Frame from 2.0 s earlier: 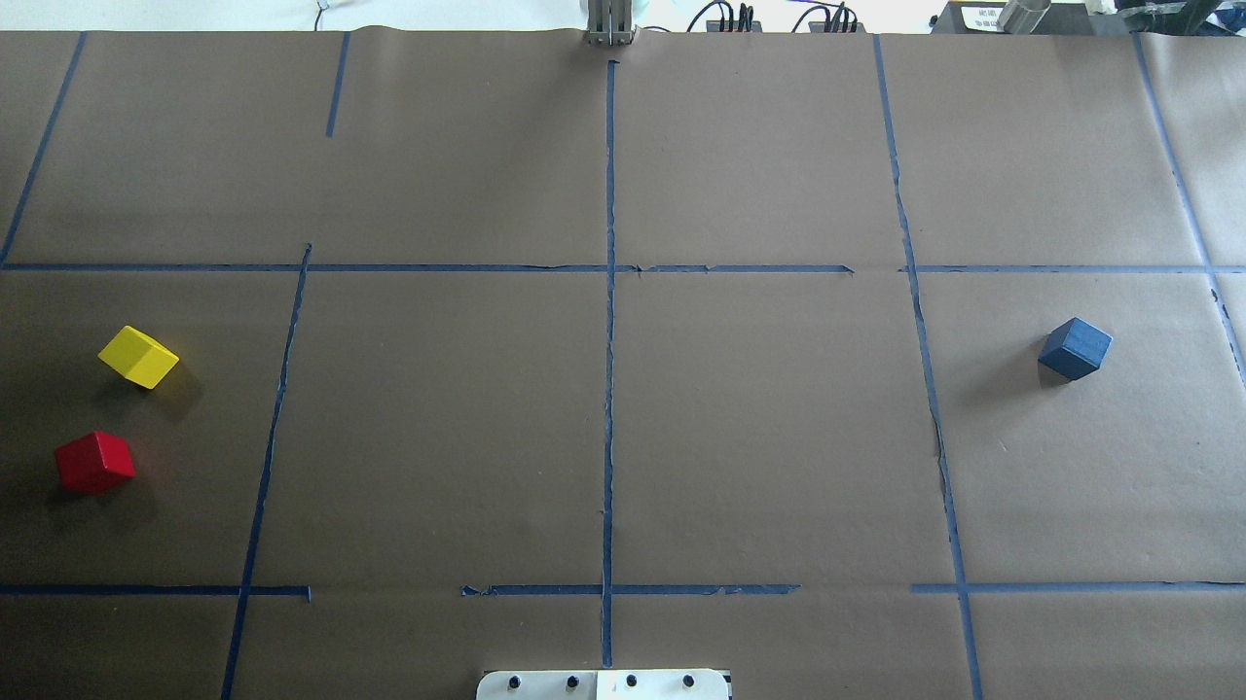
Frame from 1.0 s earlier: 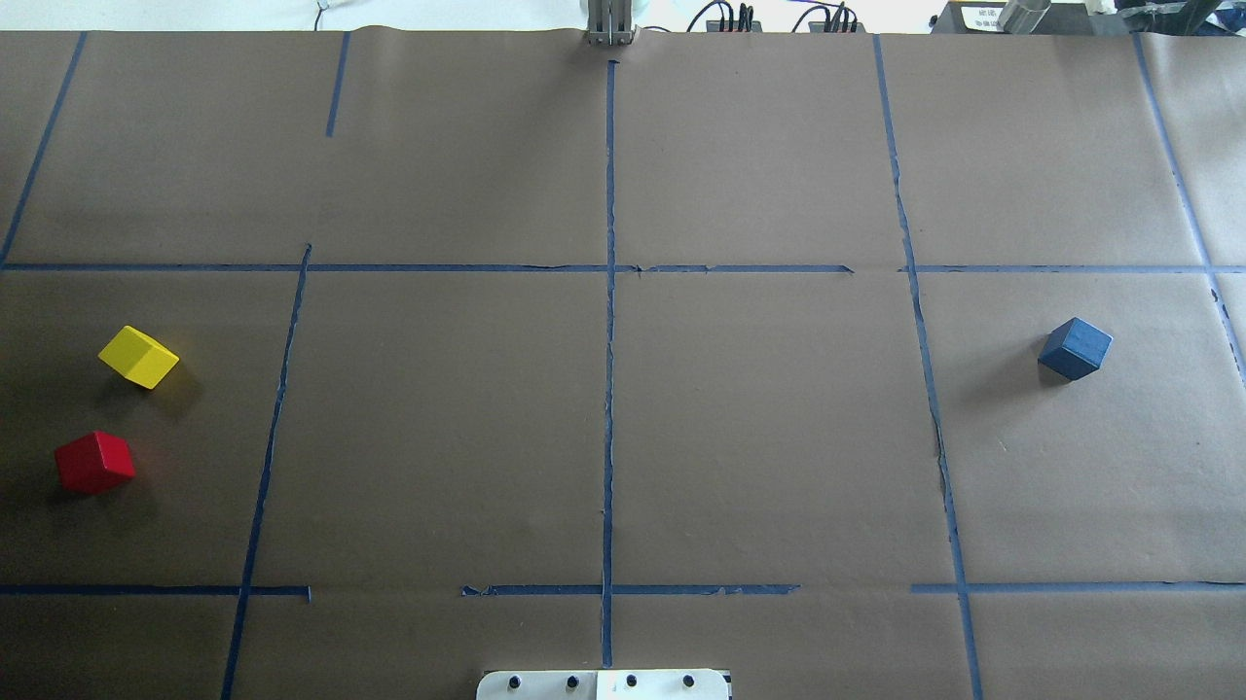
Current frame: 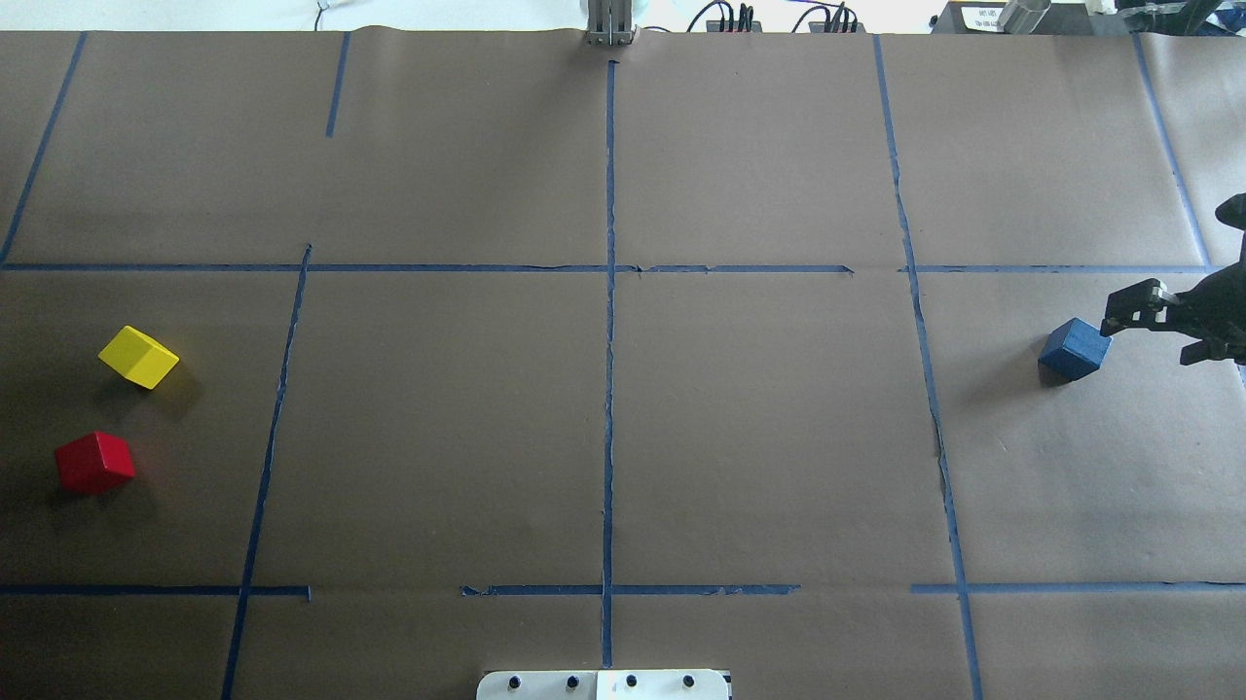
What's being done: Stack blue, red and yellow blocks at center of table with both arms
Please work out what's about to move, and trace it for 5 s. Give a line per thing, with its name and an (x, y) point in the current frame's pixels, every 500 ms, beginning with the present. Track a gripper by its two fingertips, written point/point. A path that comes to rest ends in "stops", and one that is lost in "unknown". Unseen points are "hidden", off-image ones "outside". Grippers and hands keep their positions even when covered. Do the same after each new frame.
blue block: (1075, 348) (1075, 348) (1075, 348) (1075, 348) (1076, 350) (1048, 335) (916, 322) (738, 327) (647, 335) (625, 343) (605, 350)
robot's right gripper: (1110, 331)/(1186, 356) (1068, 315)/(1138, 345) (1047, 326)/(1116, 355) (1051, 333)/(1120, 361) (1055, 340)/(1122, 367) (1046, 339)/(1087, 355) (884, 307)/(926, 320) (701, 325)/(744, 335) (601, 329)/(642, 336) (586, 341)/(627, 347) (590, 349)/(630, 353)

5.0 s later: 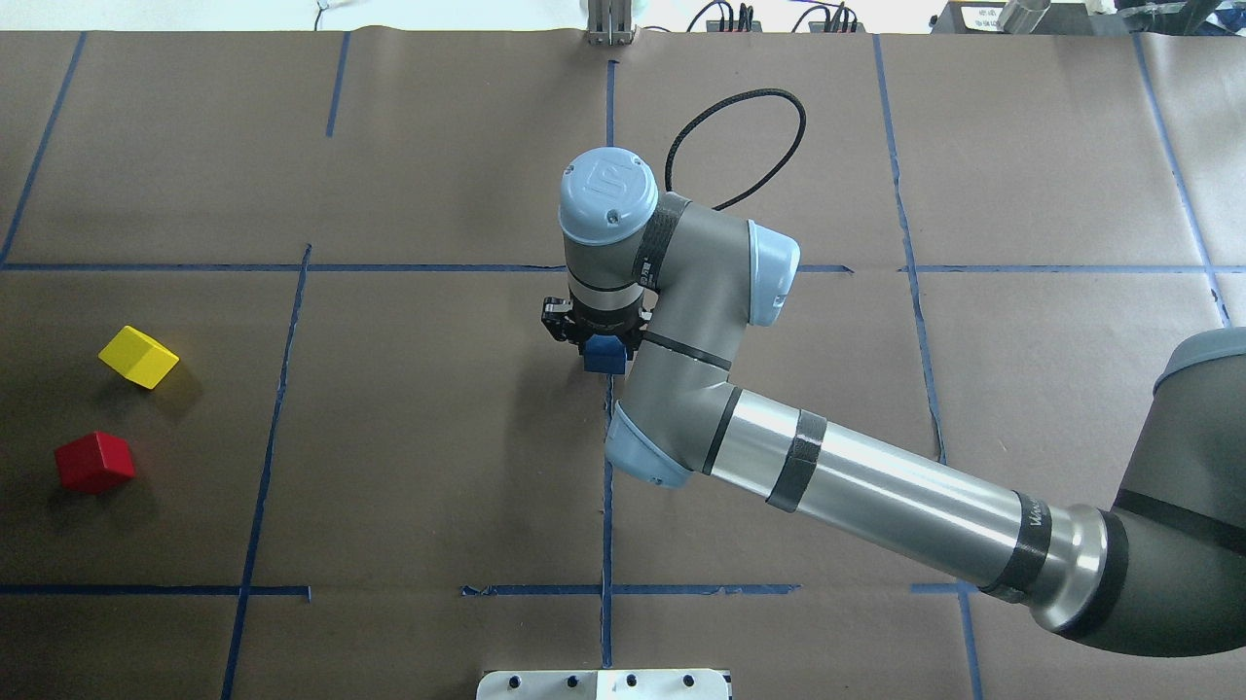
red block: (93, 463) (93, 463) (93, 463) (93, 463) (93, 463) (93, 463) (93, 463) (104, 460) (205, 435) (390, 391) (530, 357)
robot's left gripper: outside outside outside outside/(37, 390) (30, 437)/(111, 410) (43, 459)/(121, 426) (41, 480)/(120, 450) (70, 480)/(122, 460) (173, 448)/(215, 433) (372, 402)/(416, 394) (525, 355)/(570, 357)
robot's right gripper: (590, 348)/(630, 352) (577, 347)/(635, 351) (634, 315)/(709, 325) (767, 309)/(842, 318) (838, 330)/(914, 334) (853, 339)/(929, 341) (853, 340)/(929, 342) (853, 340)/(929, 342) (874, 325)/(951, 328) (965, 277)/(1045, 284) (1003, 271)/(1083, 278)

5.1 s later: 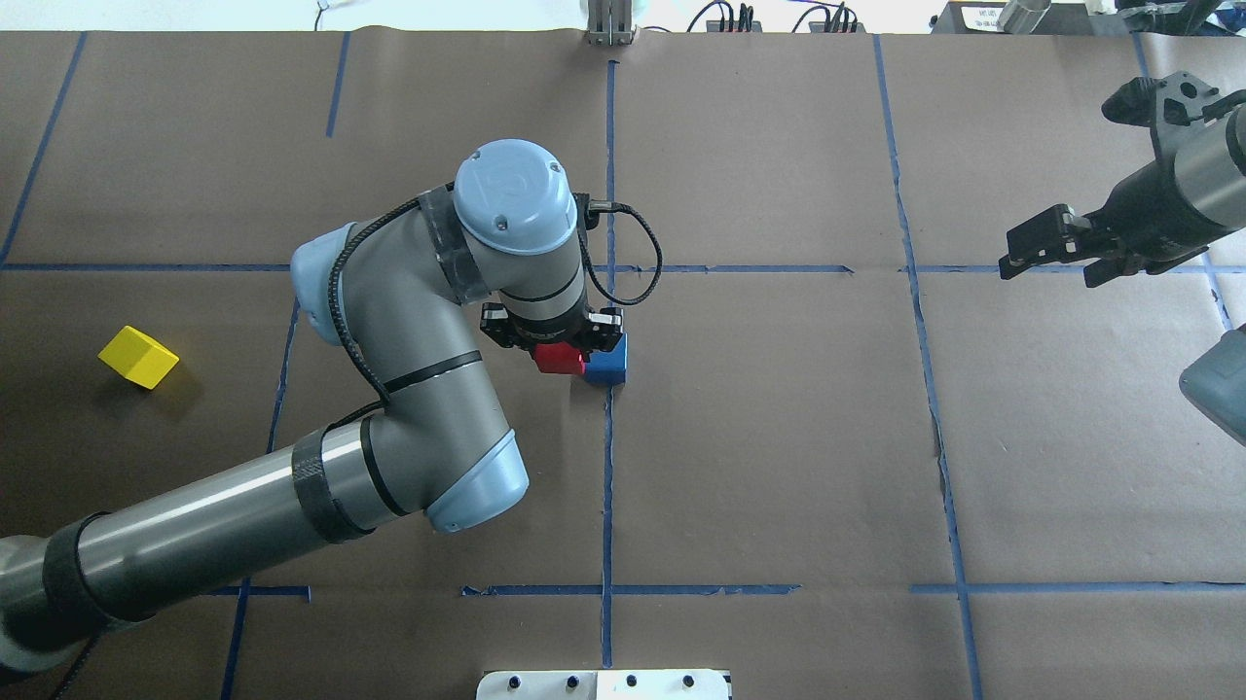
red block: (561, 350) (595, 352) (604, 347) stops
robot's left gripper: (540, 354)/(585, 356) (578, 354)/(622, 357) (582, 347)/(626, 350) (582, 345)/(626, 348) (578, 346)/(635, 349) (573, 298)/(653, 300) (441, 254)/(523, 261) (238, 274)/(311, 308) (103, 298)/(173, 339) (96, 321)/(157, 359) (93, 326)/(151, 362)

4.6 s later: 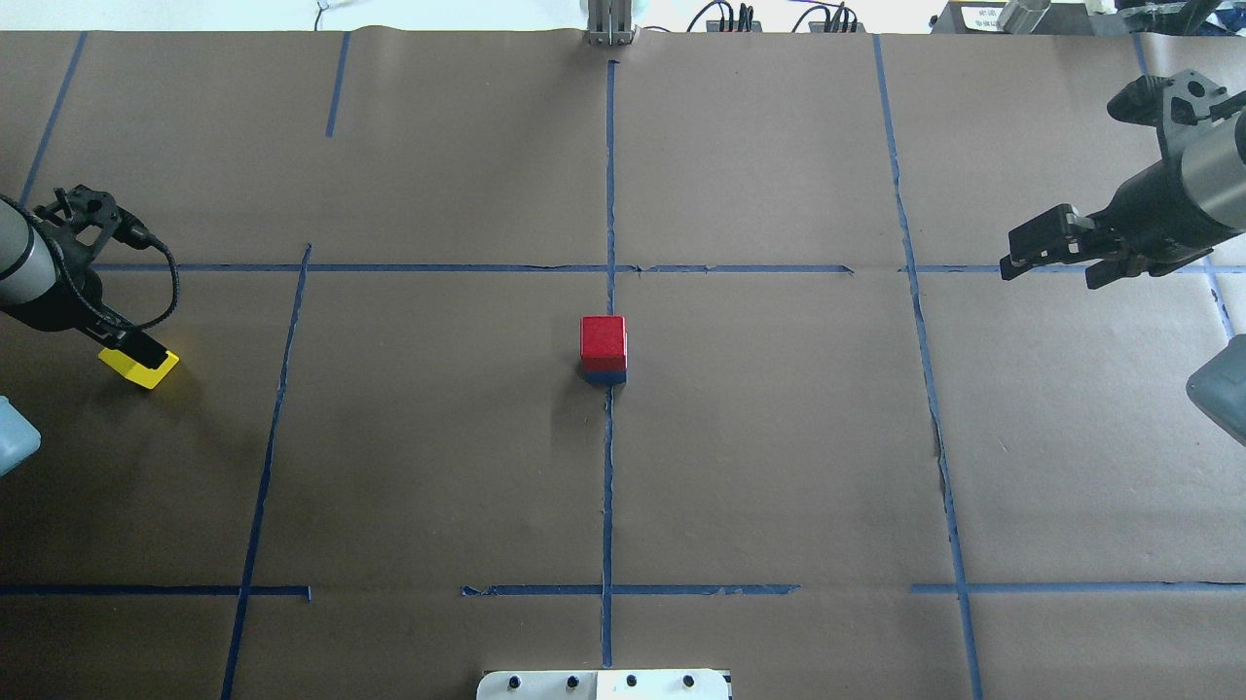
yellow block: (138, 356) (138, 356) (138, 356) (138, 356) (216, 340) (299, 323) (383, 306) (520, 316) (589, 343) (601, 341) (602, 335)
robot's left gripper: (97, 323)/(157, 361) (94, 326)/(152, 362) (101, 329)/(157, 365) (105, 332)/(160, 366) (113, 337)/(163, 367) (151, 341)/(184, 359) (339, 299)/(378, 302) (507, 313)/(555, 312) (573, 348)/(621, 347) (577, 338)/(625, 338) (579, 335)/(626, 335)
robot's right gripper: (1005, 272)/(1085, 280) (1003, 271)/(1083, 279) (1002, 270)/(1082, 278) (1002, 270)/(1081, 277) (1002, 270)/(1081, 277) (1002, 270)/(1082, 278) (1012, 266)/(1092, 275) (1031, 264)/(1111, 274) stops

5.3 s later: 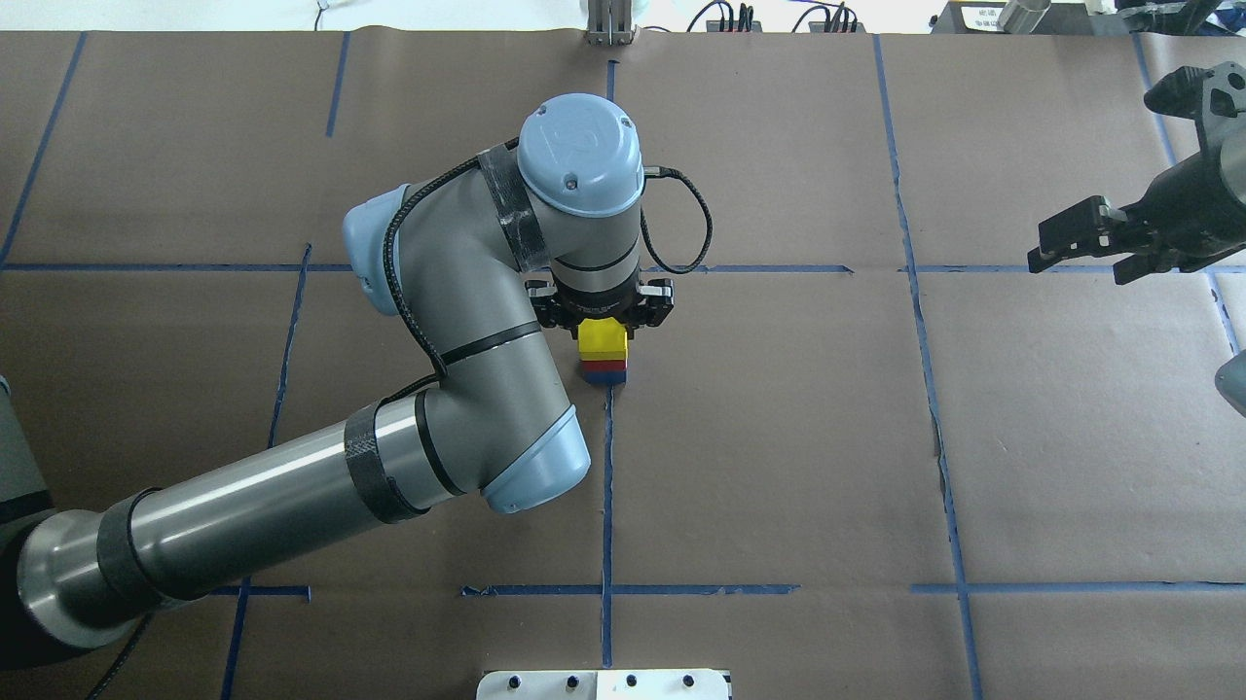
robot's left gripper: (580, 332)/(627, 332) (580, 330)/(629, 330) (571, 325)/(642, 325) (547, 265)/(632, 260) (337, 259)/(421, 266) outside/(64, 297) outside outside outside outside outside
robot's right gripper: (1033, 265)/(1113, 275) (1033, 266)/(1113, 276) (1032, 267)/(1113, 277) (1036, 265)/(1116, 276) (1099, 250)/(1181, 255) (1228, 257)/outside outside outside outside outside outside

